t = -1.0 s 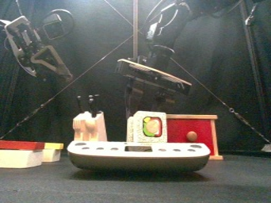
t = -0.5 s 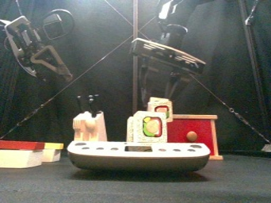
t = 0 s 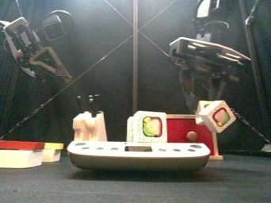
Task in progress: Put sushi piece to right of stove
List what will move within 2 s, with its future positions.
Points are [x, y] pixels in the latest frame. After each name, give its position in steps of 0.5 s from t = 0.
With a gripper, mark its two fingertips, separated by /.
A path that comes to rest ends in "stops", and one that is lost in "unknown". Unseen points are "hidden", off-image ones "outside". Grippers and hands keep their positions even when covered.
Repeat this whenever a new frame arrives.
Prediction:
white toy sushi piece: [207, 113] [229, 141] [225, 153] [229, 155] [229, 157]
white toy sushi piece: [218, 116] [245, 157] stops
right gripper: [191, 113]/[213, 113] [213, 140]/[234, 140] [210, 150]/[230, 150] [213, 156]/[235, 156] [203, 150]/[236, 151]

